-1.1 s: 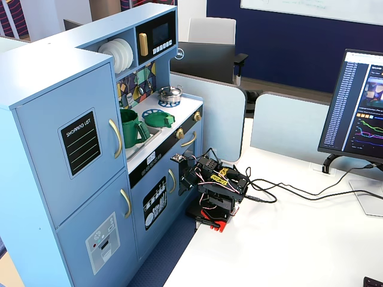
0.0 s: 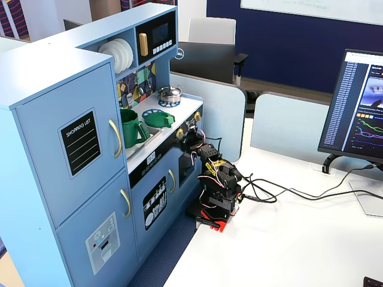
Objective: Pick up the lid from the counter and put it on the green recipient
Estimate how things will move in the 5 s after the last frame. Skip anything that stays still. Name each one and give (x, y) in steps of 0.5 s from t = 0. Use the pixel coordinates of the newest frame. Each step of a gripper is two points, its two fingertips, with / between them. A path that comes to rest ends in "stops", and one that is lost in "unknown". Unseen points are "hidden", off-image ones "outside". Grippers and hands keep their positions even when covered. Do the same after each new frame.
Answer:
green lid: (159, 120) (159, 120) (159, 120) (155, 109) (148, 100) (131, 98) (126, 103) (124, 109) (124, 113) stops
black robot gripper: (172, 145)/(175, 143) (164, 128)/(170, 125) (161, 123)/(171, 119) (159, 112)/(167, 109) (154, 102)/(159, 99) (139, 99)/(145, 96) (134, 103)/(140, 100) (132, 108)/(138, 104) (130, 112)/(136, 108) (131, 112)/(137, 108) (129, 115)/(138, 107)

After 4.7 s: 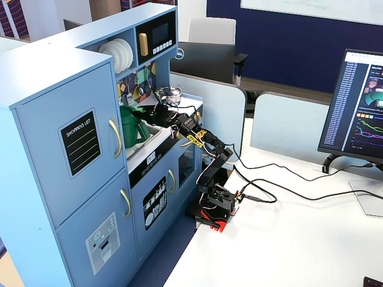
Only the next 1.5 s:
black robot gripper: (132, 112)/(137, 108) (127, 116)/(139, 106) (149, 149)/(157, 143) (170, 182)/(174, 179)

